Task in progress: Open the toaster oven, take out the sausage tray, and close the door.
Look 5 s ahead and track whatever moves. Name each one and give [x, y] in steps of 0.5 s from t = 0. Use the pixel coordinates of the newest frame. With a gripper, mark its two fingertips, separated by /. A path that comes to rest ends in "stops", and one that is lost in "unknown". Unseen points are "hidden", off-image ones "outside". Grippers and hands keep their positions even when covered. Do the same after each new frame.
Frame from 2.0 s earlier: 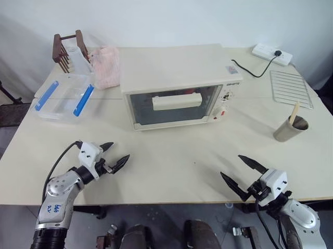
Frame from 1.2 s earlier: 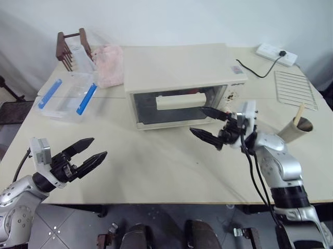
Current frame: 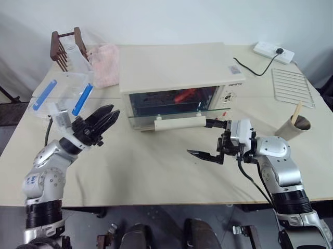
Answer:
cream toaster oven: [179, 86] [183, 86] [182, 86] [182, 86] [177, 86] [171, 86] [170, 86] [168, 86] [167, 84] [166, 82] [171, 82]
glass oven door with handle: [177, 119] [181, 119] [181, 137] [179, 147] [176, 148] [171, 150] [170, 149] [169, 150] [167, 149] [162, 143] [164, 142]
ridged metal baking tray: [171, 93] [174, 93] [174, 93] [174, 93] [170, 93] [164, 94] [163, 94] [162, 95] [161, 96] [160, 99] [164, 111]
red sausage: [185, 94] [188, 94] [188, 94] [187, 94] [184, 94] [178, 94] [178, 94] [176, 95] [175, 96] [177, 99] [181, 113]
left gripper: [114, 105]/[120, 110] [143, 105]/[144, 106] [150, 132]/[151, 134] [143, 144]/[146, 149] [130, 138]/[141, 152] [122, 137]/[136, 153] [119, 132]/[134, 146] [117, 122]/[134, 137] [126, 115]/[142, 132] [118, 95]/[137, 110] [121, 99]/[139, 113]
right gripper: [187, 150]/[198, 122] [192, 154]/[200, 128] [233, 151]/[249, 129] [195, 132]/[210, 106] [166, 122]/[174, 99] [157, 109]/[159, 93] [155, 104]/[156, 99] [153, 103]/[154, 101] [153, 104]/[153, 102] [153, 109]/[153, 106] [158, 125]/[157, 122]

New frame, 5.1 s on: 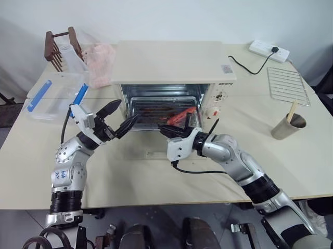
cream toaster oven: [172, 82] [178, 82] [178, 82] [176, 82] [177, 82] [176, 83] [176, 83] [177, 83] [178, 83] [179, 82] [184, 82]
glass oven door with handle: [164, 142] [168, 142] [168, 141] [166, 142] [167, 141] [167, 142] [168, 142] [169, 138] [170, 130] [172, 103] [176, 103]
ridged metal baking tray: [164, 113] [174, 128] [178, 131] [175, 130] [172, 130] [155, 135] [107, 152] [88, 145] [73, 140] [74, 143] [129, 153]
red sausage: [182, 116] [193, 129] [203, 132] [198, 129] [194, 128] [178, 133] [130, 147] [109, 136] [94, 128] [101, 135] [146, 154]
left gripper: [122, 100]/[140, 114] [122, 103]/[138, 118] [129, 121]/[135, 123] [156, 128]/[153, 132] [156, 133]/[155, 136] [139, 139]/[139, 142] [94, 159]/[95, 162] [79, 155]/[80, 157] [67, 152]/[68, 154] [66, 154]/[68, 156] [111, 158]/[112, 160]
right gripper: [159, 129]/[158, 126] [170, 144]/[170, 141] [178, 147]/[178, 145] [175, 146]/[175, 144] [177, 149]/[177, 143] [194, 156]/[198, 137] [224, 151]/[229, 142] [213, 149]/[215, 143] [205, 142]/[206, 140] [212, 118]/[213, 114] [228, 177]/[234, 149]

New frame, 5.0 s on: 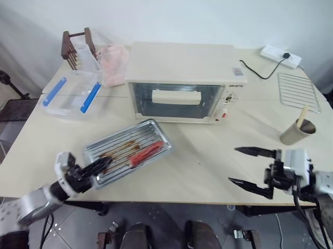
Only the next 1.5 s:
ridged metal baking tray: [129, 153] [174, 152] [187, 158] [185, 159]
red sausage: [146, 154] [189, 162] [206, 177] [204, 176]
left gripper: [111, 158]/[112, 160] [157, 150]/[156, 153] [172, 154]/[170, 156] [173, 157]/[170, 159]
right gripper: [228, 177]/[234, 149] [247, 181]/[259, 156] [245, 179]/[259, 156] [243, 177]/[257, 154]

